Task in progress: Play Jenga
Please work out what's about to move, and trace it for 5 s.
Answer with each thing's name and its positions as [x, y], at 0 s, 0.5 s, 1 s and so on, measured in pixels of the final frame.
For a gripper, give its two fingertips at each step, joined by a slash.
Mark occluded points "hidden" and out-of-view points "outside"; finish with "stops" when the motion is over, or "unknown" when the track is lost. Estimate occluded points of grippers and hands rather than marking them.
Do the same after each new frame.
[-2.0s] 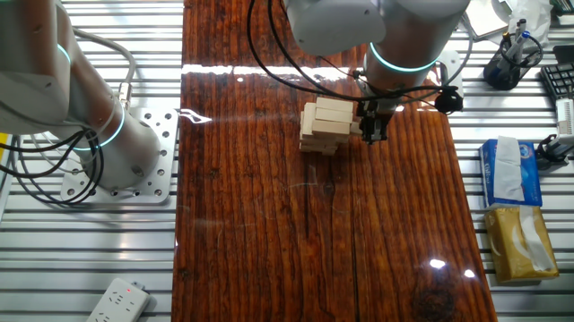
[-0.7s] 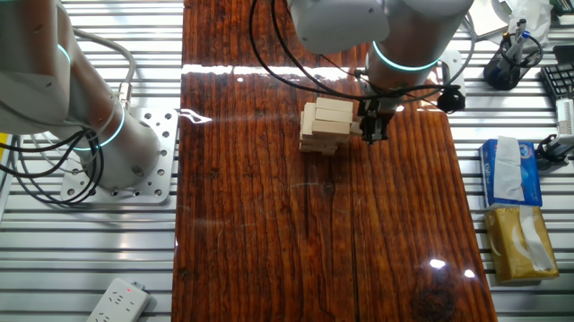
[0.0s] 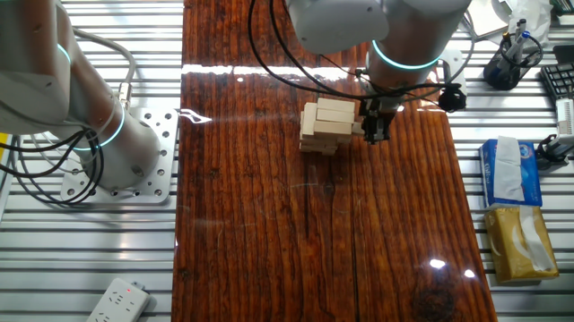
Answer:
wooden Jenga block: [351, 128] [355, 128] [356, 128] [361, 128] [369, 130] [375, 130] [380, 129] stops
wooden Jenga block: [336, 106] [341, 106] [341, 106] [346, 106] [354, 108] [360, 108] [365, 106] stops
wooden Jenga block: [335, 117] [340, 117] [340, 117] [345, 117] [353, 118] [359, 119] [365, 117] stops
wooden Jenga block: [333, 129] [337, 129] [338, 129] [343, 129] [352, 130] [358, 131] [363, 130] stops
wooden Jenga block: [345, 124] [350, 124] [351, 124] [356, 124] [364, 125] [370, 126] [375, 124] stops
wooden Jenga block: [332, 123] [336, 123] [337, 123] [341, 123] [350, 123] [355, 124] [360, 123] stops
gripper: [368, 128]/[368, 137] [372, 128]/[372, 137] [373, 128]/[374, 137] [376, 128]/[377, 137] [386, 130]/[386, 139] [394, 130]/[394, 139] stops

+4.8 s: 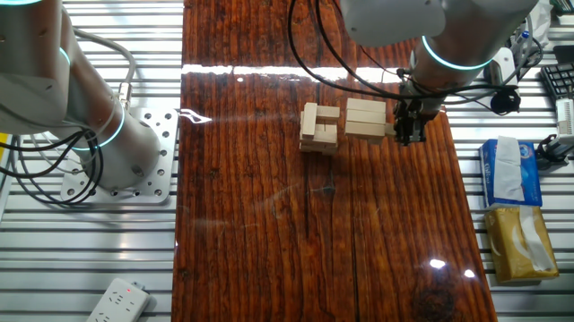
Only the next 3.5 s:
wooden Jenga block: [382, 129] [382, 129] [381, 129] [380, 129] [380, 130] [379, 133] [376, 138] [374, 140]
wooden Jenga block: [367, 106] [367, 106] [366, 106] [366, 107] [365, 107] [363, 118] [360, 135] [359, 145]
wooden Jenga block: [366, 117] [366, 117] [365, 117] [365, 118] [364, 119] [360, 131] [354, 151] [351, 164]
wooden Jenga block: [365, 130] [365, 130] [364, 130] [364, 130] [363, 130] [358, 143] [350, 164] [344, 177]
wooden Jenga block: [377, 124] [377, 124] [376, 124] [375, 125] [375, 126] [374, 131] [372, 139] [371, 144]
wooden Jenga block: [362, 123] [362, 123] [362, 123] [361, 123] [361, 123] [357, 128] [352, 136] [349, 140]

